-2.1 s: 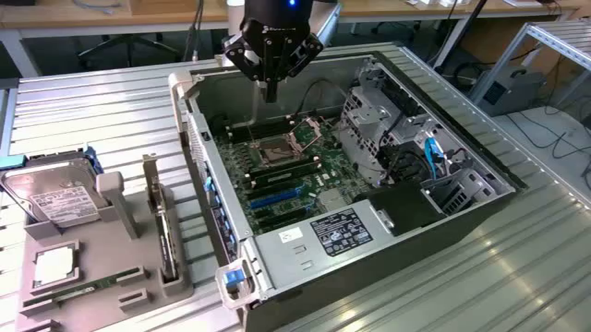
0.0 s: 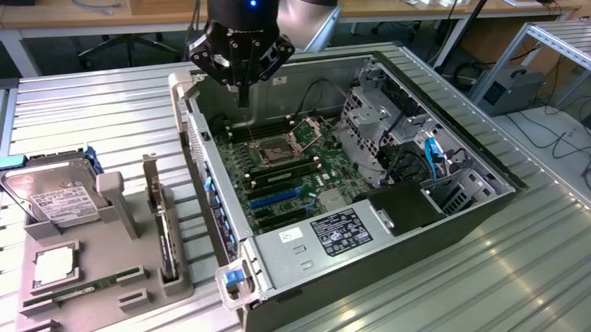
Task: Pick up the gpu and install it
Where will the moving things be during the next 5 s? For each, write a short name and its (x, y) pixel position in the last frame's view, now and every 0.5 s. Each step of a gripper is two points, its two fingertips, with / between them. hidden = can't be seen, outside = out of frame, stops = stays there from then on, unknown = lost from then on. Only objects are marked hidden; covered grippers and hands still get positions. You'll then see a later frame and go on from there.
gripper: (244, 99)/(244, 99) (218, 103)/(218, 103) (194, 107)/(194, 107) (170, 112)/(169, 112) (161, 113)/(161, 113) (148, 115)/(148, 116) (142, 118)/(142, 119) (141, 128)/(140, 128) (139, 136)/(139, 136) (137, 146)/(136, 146) (133, 152)/(133, 152)

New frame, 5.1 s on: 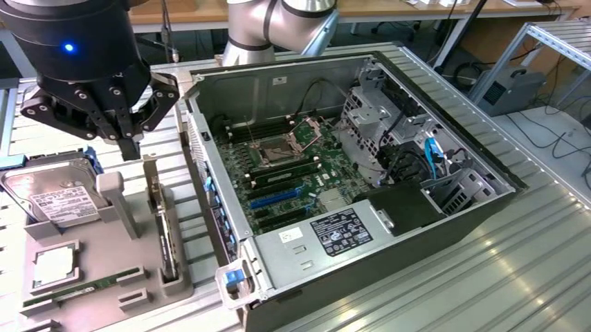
gripper: (133, 152)/(133, 152) (130, 158)/(130, 158) (132, 166)/(131, 166) (139, 168)/(138, 169) (139, 169)/(138, 169) (139, 169)/(138, 169) (144, 168)/(134, 170) (152, 169)/(127, 174) (156, 178)/(131, 183) (158, 184)/(134, 189) (161, 193)/(138, 198)

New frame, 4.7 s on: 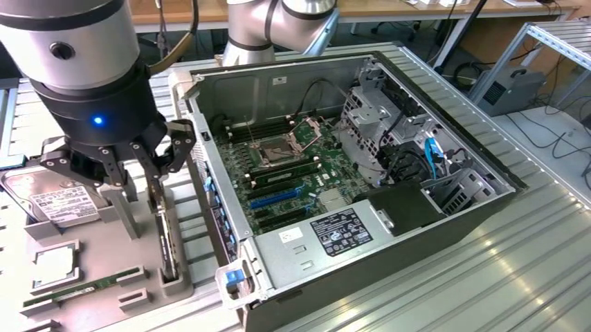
gripper: (159, 188)/(135, 193) (162, 197)/(139, 202) (165, 199)/(138, 205) (168, 206)/(140, 212) (169, 212)/(142, 218) (171, 217)/(144, 223) (171, 219)/(145, 226) (173, 221)/(147, 227) (175, 225)/(150, 231) stops

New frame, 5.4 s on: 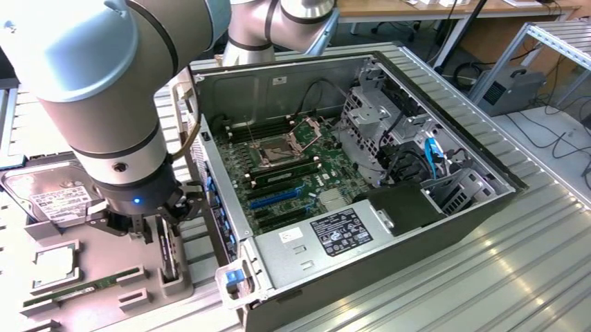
graphics card with metal bracket: (163, 230) (163, 230) (163, 230) (163, 230) (163, 230) (163, 230) (163, 230) (162, 232) (160, 229) (158, 223) (156, 217)
gripper: (176, 228)/(152, 234) (177, 228)/(152, 234) (176, 227)/(152, 233) (176, 226)/(152, 232) (176, 226)/(152, 232) (174, 227)/(154, 232) (174, 227)/(156, 231) (174, 229)/(156, 233) (170, 228)/(158, 231) (169, 223)/(156, 226) (166, 216)/(153, 220)

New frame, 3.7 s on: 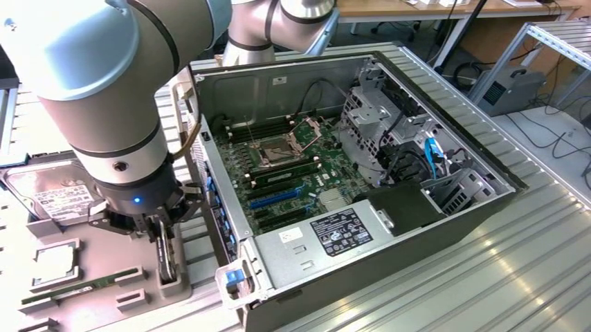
graphics card with metal bracket: (162, 232) (159, 226) (157, 220) (155, 214) (152, 208) (148, 195) (143, 182) (137, 168) (132, 154) (144, 147) (160, 143)
gripper: (171, 230)/(159, 233) (170, 226)/(157, 229) (168, 220)/(155, 224) (165, 212)/(151, 215) (160, 199)/(145, 202) (156, 187)/(140, 190) (151, 173)/(134, 176) (144, 154)/(126, 157) (138, 134)/(118, 137) (147, 132)/(128, 135) (165, 129)/(146, 132)

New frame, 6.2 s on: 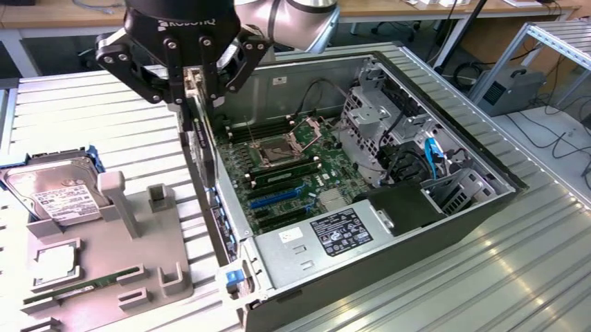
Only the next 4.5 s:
graphics card with metal bracket: (199, 131) (217, 130) (235, 128) (255, 124) (276, 119) (298, 113) (321, 106) (343, 100) (366, 93) (385, 88)
gripper: (208, 120)/(191, 123) (225, 117)/(209, 120) (240, 114)/(224, 116) (256, 111)/(241, 113) (278, 107)/(263, 109) (309, 100)/(295, 102) (336, 95)/(323, 97) (361, 89)/(349, 91) (376, 86)/(365, 88) (394, 83)/(383, 84)

